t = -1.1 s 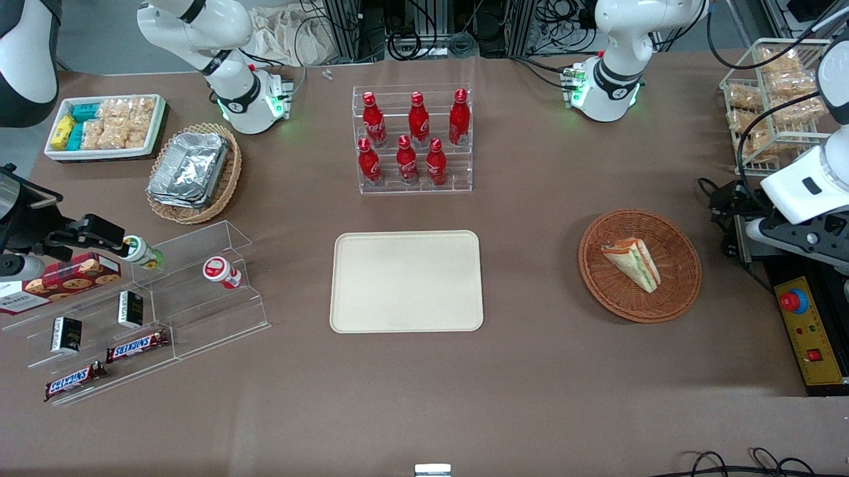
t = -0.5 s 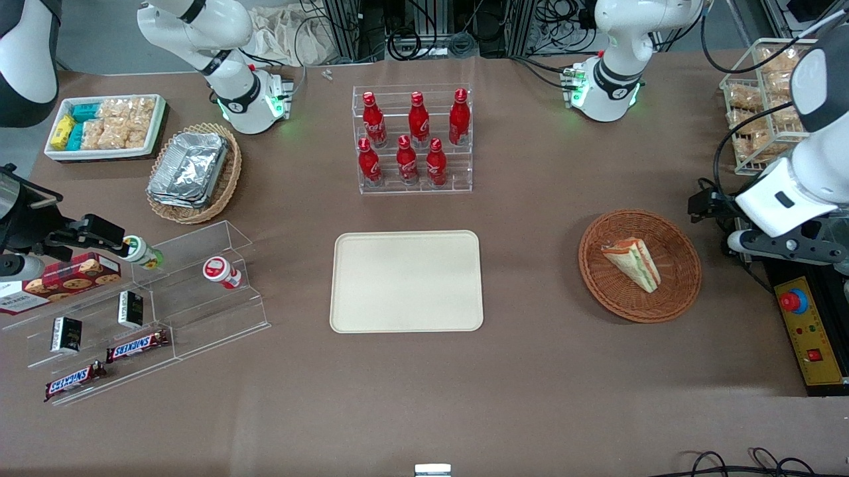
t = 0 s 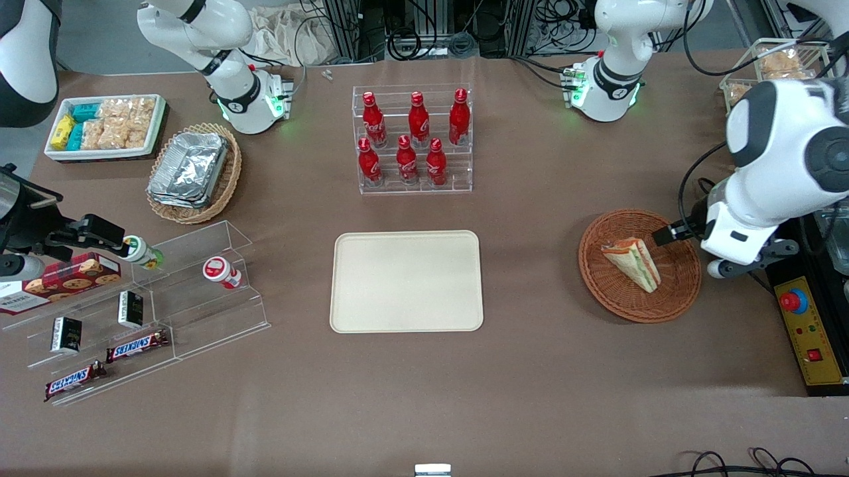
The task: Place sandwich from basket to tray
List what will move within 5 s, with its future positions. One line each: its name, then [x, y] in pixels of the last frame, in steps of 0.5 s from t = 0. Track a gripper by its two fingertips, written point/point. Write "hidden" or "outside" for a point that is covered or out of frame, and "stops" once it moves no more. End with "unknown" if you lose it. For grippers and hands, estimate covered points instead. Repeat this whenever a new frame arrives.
wrapped triangular sandwich: [634, 262] [634, 262] [634, 262] [634, 262] [635, 261] [644, 263] [683, 241] [636, 225] hidden hidden hidden
gripper: [660, 242]/[701, 226] [641, 256]/[664, 228] [632, 260]/[653, 232] [629, 259]/[649, 232] [629, 258]/[643, 239] [636, 259]/[640, 252] [678, 234]/[683, 229] [650, 204]/[658, 201] [529, 225]/[536, 225] [477, 251]/[483, 251] [462, 262]/[468, 261]

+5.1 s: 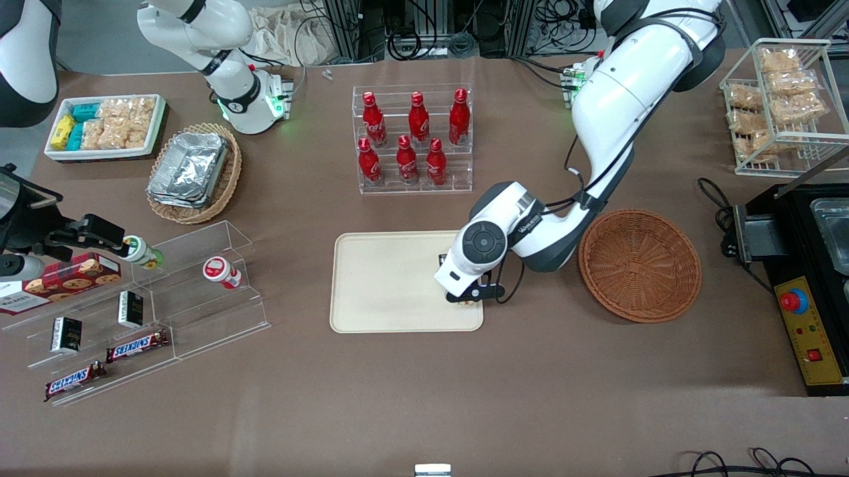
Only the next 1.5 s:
gripper: [460, 262]/[466, 261] [452, 266]/[474, 263] [471, 276]/[511, 268] [585, 249]/[635, 249]

